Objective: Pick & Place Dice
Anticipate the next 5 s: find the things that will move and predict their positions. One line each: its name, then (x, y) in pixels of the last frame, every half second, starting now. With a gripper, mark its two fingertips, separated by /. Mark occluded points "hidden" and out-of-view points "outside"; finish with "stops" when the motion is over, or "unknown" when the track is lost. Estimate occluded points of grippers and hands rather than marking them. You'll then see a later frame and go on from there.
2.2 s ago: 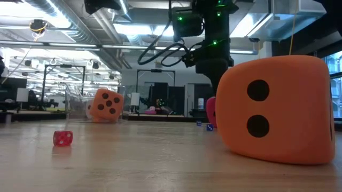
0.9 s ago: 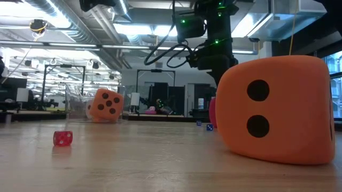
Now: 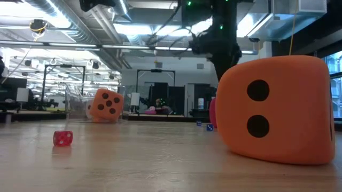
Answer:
large pink foam die: (229, 113) (229, 113) (227, 113) (226, 113) (210, 112) (196, 112) (193, 111) (190, 111) (187, 111) stops
robot's left gripper: (114, 4)/outside (114, 4)/outside (115, 4)/outside (115, 4)/outside (115, 3)/outside (115, 4)/outside (115, 3)/outside (114, 3)/outside (116, 6)/outside (130, 10)/outside (163, 28)/(153, 20)
robot's right gripper: (221, 85)/(225, 84) (233, 80)/(233, 80) (248, 93)/(248, 93) (241, 102)/(241, 102) (227, 101)/(227, 101) (205, 92)/(205, 92) (209, 92)/(209, 92) (208, 101)/(208, 101) (203, 96)/(203, 96) (218, 65)/(221, 67) (230, 30)/(237, 39)

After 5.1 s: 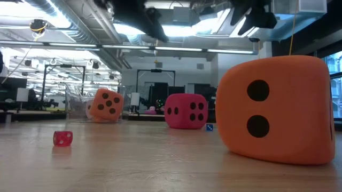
large pink foam die: (186, 111) (186, 111) (186, 111) (189, 111) (193, 111) (190, 110) (187, 108) (185, 104) (185, 98) (157, 70) (130, 56)
robot's left gripper: (167, 39)/(156, 34) (177, 80)/(166, 87) (184, 81)/(175, 93) (188, 102)/(177, 117) (183, 120)/(179, 124) (178, 125)/(178, 125) (179, 110)/(179, 110) (175, 92)/(175, 92) (176, 82)/(176, 83) (152, 53)/(152, 53) (126, 40)/(126, 40)
robot's right gripper: (232, 26)/(239, 35) (236, 18)/(241, 27) (238, 14)/(243, 24) stops

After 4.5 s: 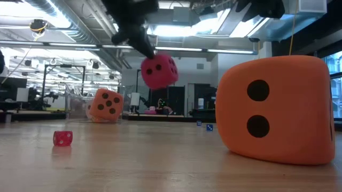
large pink foam die: (159, 71) (132, 55) (108, 60) (111, 73) (116, 86) (118, 92) stops
robot's left gripper: (153, 56)/(153, 56) (129, 40)/(129, 40) (107, 46)/(107, 46) (112, 61)/(112, 61) (120, 69)/(120, 69) (123, 66)/(123, 66) (155, 27)/(156, 24) (109, 44)/(107, 36) (88, 30)/(87, 25) (80, 31)/(79, 28) (81, 30)/(80, 28)
robot's right gripper: (237, 12)/(243, 22) (237, 12)/(243, 22) (237, 12)/(243, 22) (236, 11)/(242, 21) (237, 6)/(242, 17) (237, 6)/(242, 17) (235, 12)/(240, 21) (226, 35)/(232, 41) (214, 70)/(220, 74) (209, 97)/(217, 100) (212, 116)/(209, 114)

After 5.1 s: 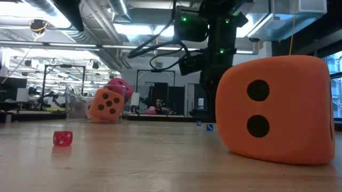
robot's left gripper: (82, 30)/(81, 28) (84, 30)/(83, 28) (84, 30)/(83, 28) (84, 30)/(83, 28) (87, 29)/(85, 28) (111, 16)/(110, 16) outside outside outside outside outside
robot's right gripper: (212, 118)/(209, 115) (209, 124)/(207, 122) (211, 132)/(209, 130) (211, 132)/(211, 132) (208, 112)/(208, 113) (186, 34)/(187, 37) outside outside outside outside outside

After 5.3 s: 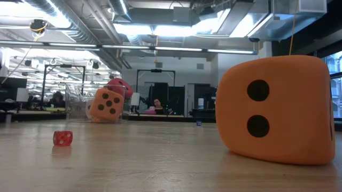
robot's left gripper: outside outside outside outside outside outside outside outside outside outside (107, 20)/(108, 20)

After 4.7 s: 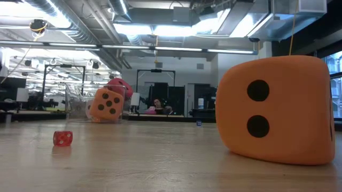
robot's left gripper: outside (103, 39)/(103, 39) (89, 80)/(89, 80) (88, 89)/(89, 89) (87, 91)/(87, 91) (84, 91)/(83, 91) (107, 57)/(111, 53) (128, 17)/(131, 5) (127, 21)/(129, 10) stops
robot's right gripper: outside outside outside outside outside outside (201, 7)/(207, 19) (191, 68)/(196, 71) (199, 98)/(201, 99) (201, 118)/(200, 116) (200, 119)/(199, 117)

